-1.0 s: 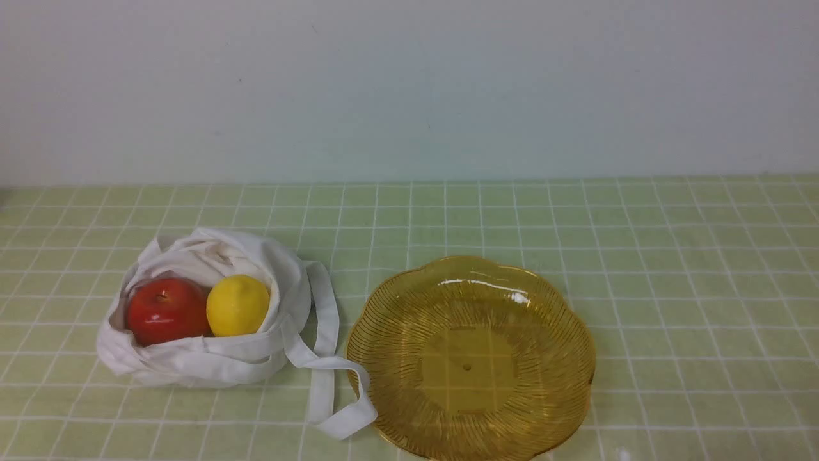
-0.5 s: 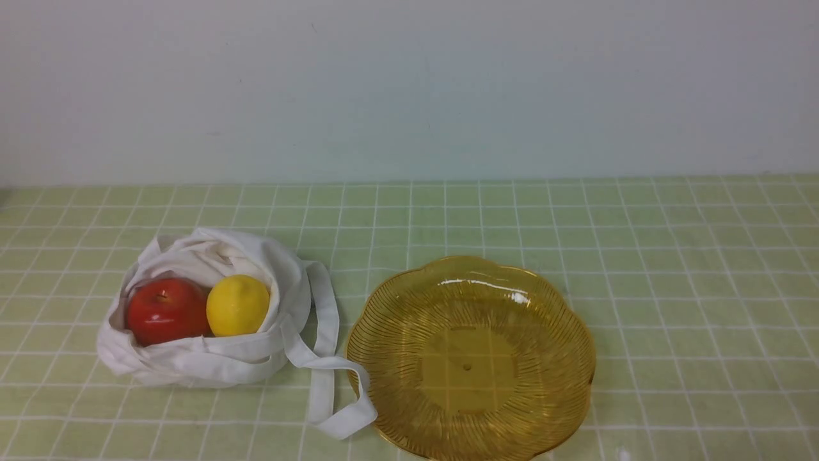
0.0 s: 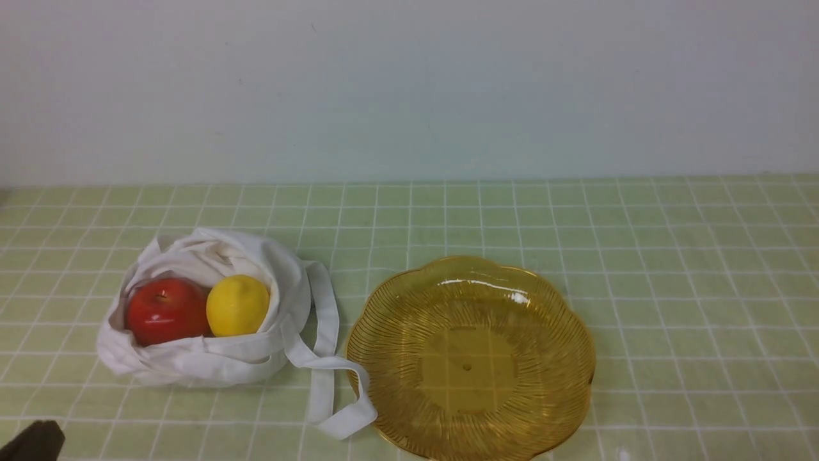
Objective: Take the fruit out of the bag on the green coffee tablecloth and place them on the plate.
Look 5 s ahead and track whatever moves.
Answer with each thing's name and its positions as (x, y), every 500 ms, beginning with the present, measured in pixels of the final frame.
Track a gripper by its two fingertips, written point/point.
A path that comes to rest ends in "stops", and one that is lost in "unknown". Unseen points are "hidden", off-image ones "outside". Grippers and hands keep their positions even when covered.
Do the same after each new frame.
robot's left gripper: (58, 440)/(58, 440) outside outside (155, 331)/(155, 331) (206, 260)/(223, 263) (205, 288)/(264, 301) (214, 298)/(245, 308) (213, 249)/(216, 250) (206, 260)/(216, 263) (206, 296)/(255, 315) (208, 301)/(247, 318)

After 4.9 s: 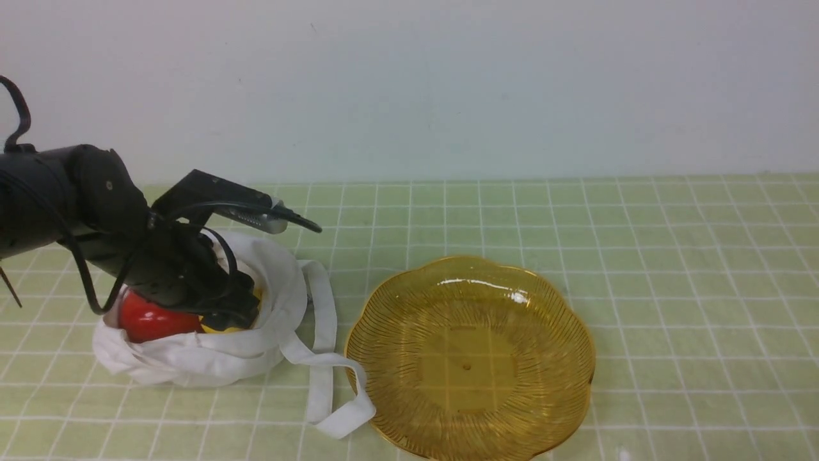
yellow lemon: (229, 305) (227, 270) (344, 304) (431, 353) (432, 368) (436, 364) (414, 349) (426, 359) (414, 356) (420, 360) (410, 353)
robot's left gripper: (208, 301)/(247, 318) (197, 258)/(240, 275) (316, 274)/(360, 295) (409, 340)/(450, 364) (415, 288)/(453, 306) (282, 221)/(282, 221) (103, 332)/(103, 332) (49, 400)/(49, 400) outside stops

